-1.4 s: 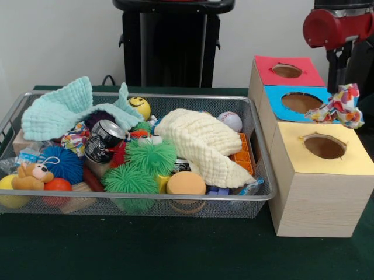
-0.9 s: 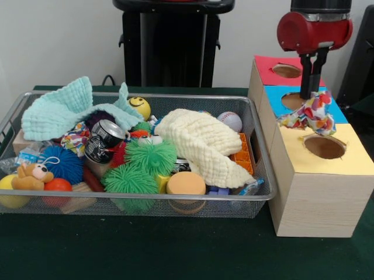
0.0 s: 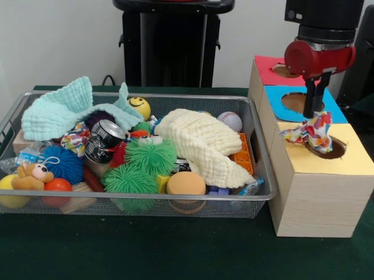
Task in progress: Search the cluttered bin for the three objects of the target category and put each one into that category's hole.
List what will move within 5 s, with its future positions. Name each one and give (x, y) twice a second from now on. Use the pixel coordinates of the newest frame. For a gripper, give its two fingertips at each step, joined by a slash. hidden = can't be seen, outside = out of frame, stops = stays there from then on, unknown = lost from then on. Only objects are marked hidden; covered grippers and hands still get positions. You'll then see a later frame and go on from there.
crumpled multicolored paper: (311, 132) (315, 134) (310, 138) (307, 142) (307, 143) (310, 143) (316, 143) (321, 142) stops
gripper: (310, 116)/(310, 116) (320, 116)/(320, 116) (308, 125)/(308, 125) (299, 135)/(299, 135) (300, 135)/(300, 135) (305, 136)/(305, 136) (316, 143)/(316, 143) (321, 153)/(321, 153) (329, 156)/(316, 160) (329, 156)/(316, 160) (324, 158)/(323, 158)

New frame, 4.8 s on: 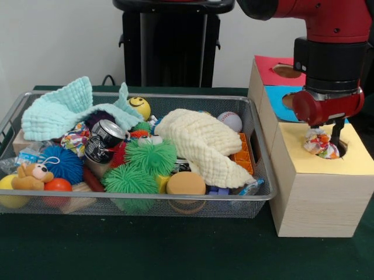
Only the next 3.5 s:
crumpled multicolored paper: (321, 144) (324, 144) (324, 144) (324, 143) (328, 138) (328, 140) (326, 145) hidden
gripper: (327, 156)/(318, 159) (325, 159)/(325, 159) (326, 160)/(326, 160) (322, 150)/(322, 150) (330, 136)/(330, 136) (330, 136)/(330, 136) (340, 133)/(321, 138) (339, 133)/(321, 138)

